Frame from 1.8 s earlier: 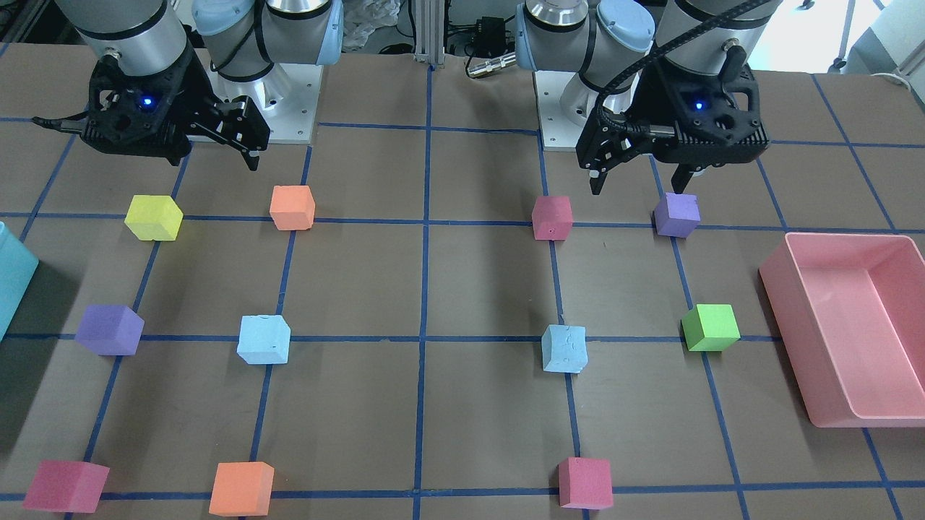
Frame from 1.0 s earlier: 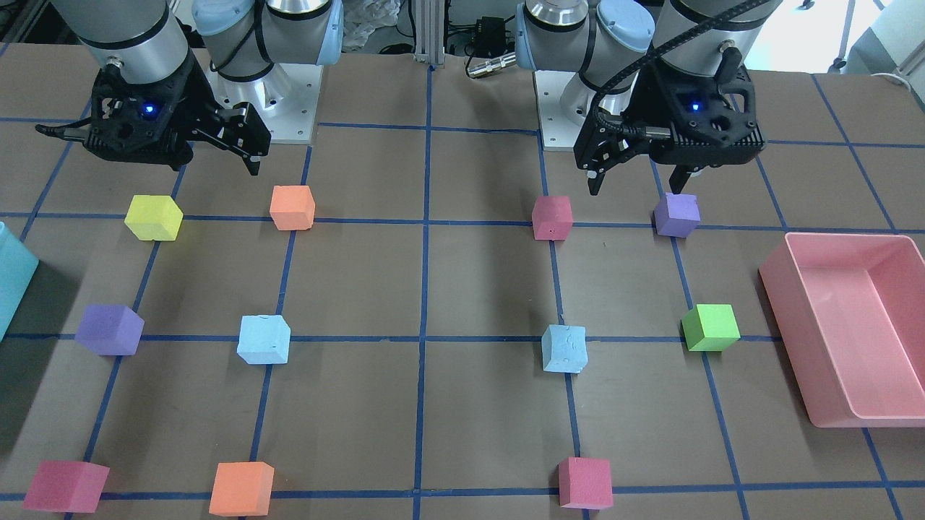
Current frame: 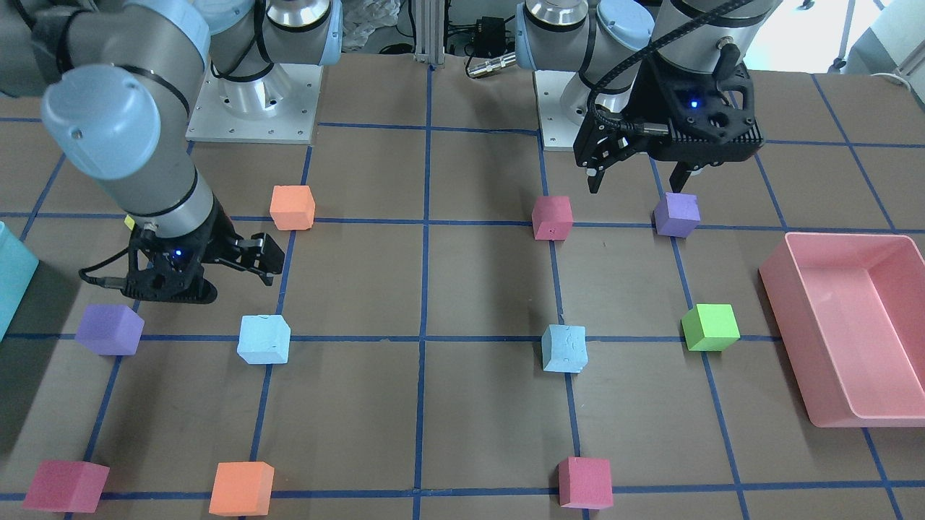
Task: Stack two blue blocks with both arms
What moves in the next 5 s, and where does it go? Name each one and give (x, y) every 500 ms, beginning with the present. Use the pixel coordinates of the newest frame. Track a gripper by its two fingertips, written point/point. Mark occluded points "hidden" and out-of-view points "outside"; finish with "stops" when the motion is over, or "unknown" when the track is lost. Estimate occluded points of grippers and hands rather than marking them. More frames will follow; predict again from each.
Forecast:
light blue block: (263, 339) (263, 339) (263, 339) (263, 339) (285, 338) (345, 332) (405, 327) (421, 329) stops
robot's left gripper: (668, 190)/(594, 190) (668, 190)/(594, 190) (671, 190)/(597, 191) (673, 191)/(599, 191) (674, 191)/(600, 191) (674, 191)/(600, 191) (675, 191)/(601, 192) (674, 191)/(600, 191) (672, 192)/(598, 192) (656, 234)/(587, 233) (628, 304)/(567, 301)
robot's right gripper: (269, 278)/(204, 275) (285, 324)/(225, 327) (290, 336)/(233, 342) (291, 343)/(237, 349) (280, 349)/(246, 353) (350, 340)/(316, 340) (423, 331)/(392, 331) (440, 337)/(410, 337) (439, 338)/(409, 337) (449, 340)/(397, 335) (419, 350)/(362, 346)

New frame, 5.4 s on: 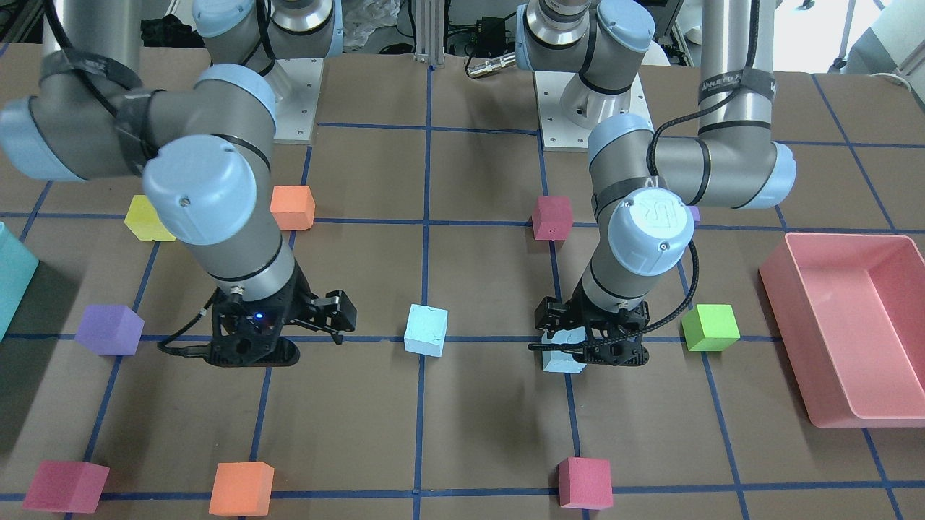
light blue block: (564, 348) (564, 348) (535, 345) (502, 341) (448, 328) (429, 321) (422, 318) stops
robot's left gripper: (606, 335)/(551, 332) (592, 344)/(542, 341) (579, 349)/(547, 347) (527, 341)/(500, 339) (462, 324)/(433, 322) (440, 317)/(412, 314) (438, 316)/(411, 313) (440, 316)/(406, 313) (449, 314)/(397, 311) (501, 317)/(437, 311) (620, 277)/(546, 269)
robot's right gripper: (339, 334)/(274, 335) (284, 232)/(212, 237) (275, 217)/(203, 221) (272, 210)/(200, 214) (254, 205)/(183, 206) (243, 193)/(171, 192) (234, 187)/(160, 183) (244, 182)/(171, 180) stops

